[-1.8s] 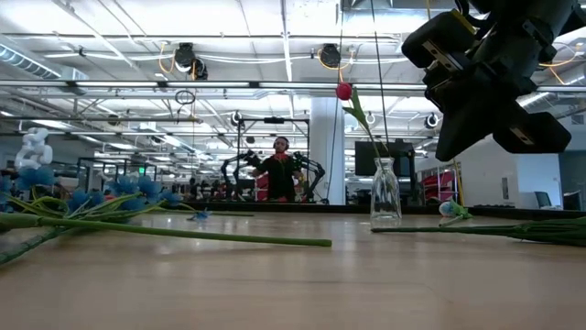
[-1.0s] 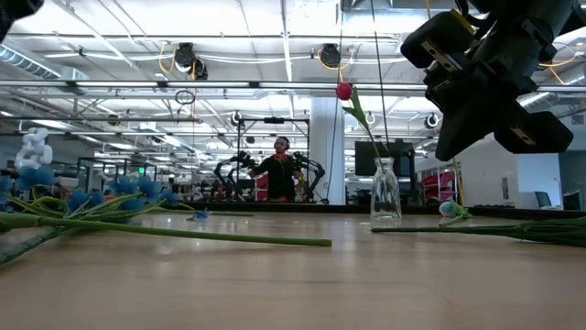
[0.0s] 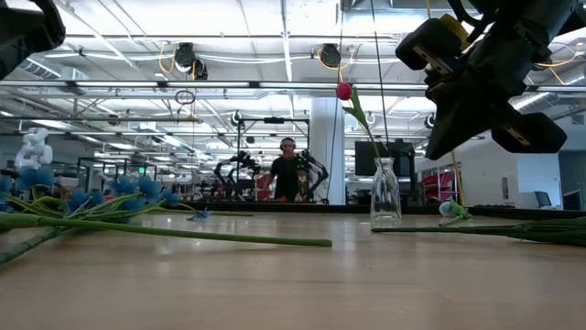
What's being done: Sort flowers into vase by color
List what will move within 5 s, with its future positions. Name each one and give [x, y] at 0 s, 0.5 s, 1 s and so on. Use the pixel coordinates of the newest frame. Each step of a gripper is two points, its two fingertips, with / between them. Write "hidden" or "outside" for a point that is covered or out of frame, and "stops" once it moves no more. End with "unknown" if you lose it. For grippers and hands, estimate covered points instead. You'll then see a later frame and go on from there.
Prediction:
robot's left gripper: outside outside outside [111, 12]/[110, 8] [109, 63]/[109, 63] [137, 114]/[137, 114] [140, 144]/[140, 144] [140, 147]/[140, 147] [140, 148]/[140, 148] [127, 155]/[127, 155] [120, 158]/[120, 158]
robot's right gripper: [428, 160]/[428, 160] [426, 158]/[426, 158] [371, 147]/[371, 147] [294, 102]/[294, 102] [230, 104]/[230, 104] [221, 116]/[221, 116] [203, 85]/[203, 85] [220, 110]/[220, 110] [282, 150]/[282, 150] [344, 122]/[344, 122] [571, 142]/[571, 142]

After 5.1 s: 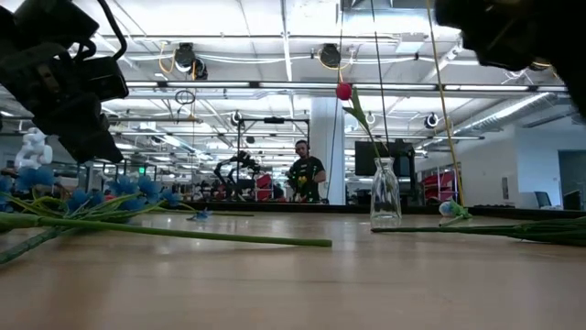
blue flower bunch: [522, 230] [522, 230] [515, 215] [515, 215] [515, 215] [515, 215] [498, 213] [456, 186] [429, 128] [402, 71] [380, 70]
robot's left gripper: [120, 158]/[120, 158] [120, 158]/[120, 158] [130, 151]/[130, 151] [135, 151]/[135, 150] [134, 152]/[134, 151] [132, 152]/[131, 151] [126, 156]/[126, 155] [124, 155]/[124, 155] [130, 156]/[130, 155] [146, 150]/[146, 150] [146, 150]/[146, 150]
robot's right gripper: outside outside [558, 212]/[558, 212] [551, 177]/[551, 177] [490, 198]/[513, 203] [479, 210]/[526, 216] [485, 247]/[509, 249] [505, 212]/[506, 212] [426, 108]/[426, 109] [388, 77]/[388, 78] [378, 97]/[378, 97]

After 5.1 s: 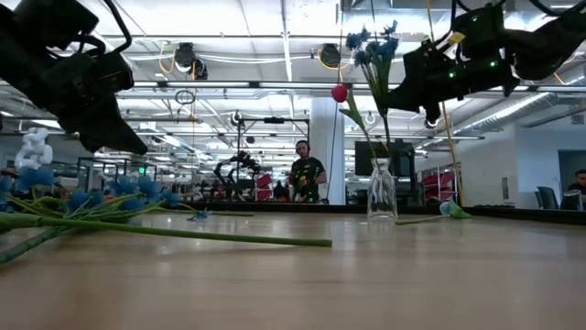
blue flower bunch: [376, 77] [380, 53] [372, 90] [375, 101] [379, 111] [378, 117] [377, 119] [377, 119] [377, 119] [373, 120] [368, 121]
white and blue tulip: [446, 212] [446, 212] [446, 212] [446, 212] [446, 212] [446, 212] [446, 212] [446, 212] [446, 212] [447, 213] [452, 197]
clear glass vase: [382, 191] [382, 191] [390, 191] [392, 191] [394, 191] [395, 191] [395, 191] [395, 191] [395, 191] [393, 191] [389, 190]
robot's right gripper: [376, 102]/[376, 102] [374, 81]/[374, 81] [371, 110]/[371, 110] [378, 123]/[378, 123] [383, 136]/[384, 137] [384, 127]/[389, 132] [404, 107]/[411, 113] [447, 120]/[452, 123] [458, 168]/[467, 170] [447, 202]/[470, 204] [464, 217]/[467, 217]

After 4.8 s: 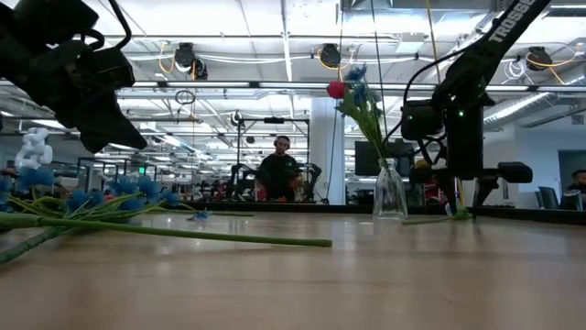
white and blue tulip: [450, 214] [456, 170] [462, 126] [393, 79] [323, 32] [247, 14] [190, 27] [202, 32] [205, 36] [207, 40] [208, 43]
robot's left gripper: [145, 144]/[145, 144] [144, 144]/[144, 144] [144, 143]/[144, 143] [142, 141]/[142, 141] [161, 78]/[161, 78] outside outside outside outside outside [192, 1]/outside
robot's right gripper: [456, 217]/[472, 218] [487, 200]/[489, 200] [463, 138]/[463, 138] outside outside outside outside outside outside outside outside

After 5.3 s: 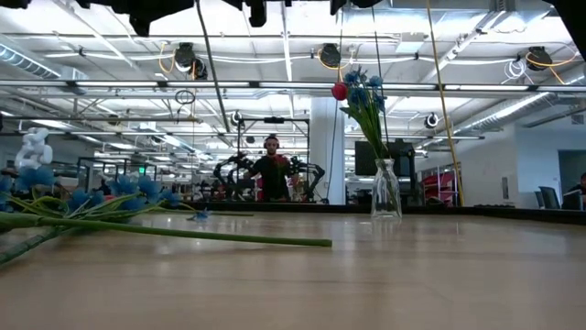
white and blue tulip: [209, 44] [208, 44] [206, 44] [182, 34] [157, 24] [133, 14] hidden hidden hidden hidden hidden
robot's left gripper: [193, 1]/outside [203, 1]/outside outside outside outside outside outside outside outside outside outside
robot's right gripper: outside outside outside [261, 11]/[266, 25] [323, 74]/[324, 80] [283, 78]/[284, 87] [301, 99]/[302, 108] [298, 101]/[301, 110] [294, 96]/[299, 105] [289, 83]/[294, 92] [289, 82]/[295, 91]

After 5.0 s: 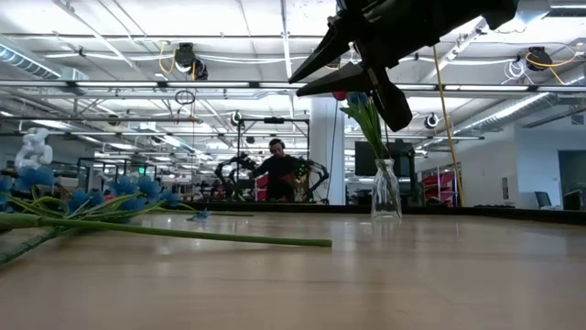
robot's right gripper: [289, 82]/[295, 91] [288, 91]/[293, 100] [274, 87]/[279, 97] [270, 80]/[275, 90] [270, 80]/[275, 90] [270, 81]/[276, 91] [272, 84]/[277, 93] stops

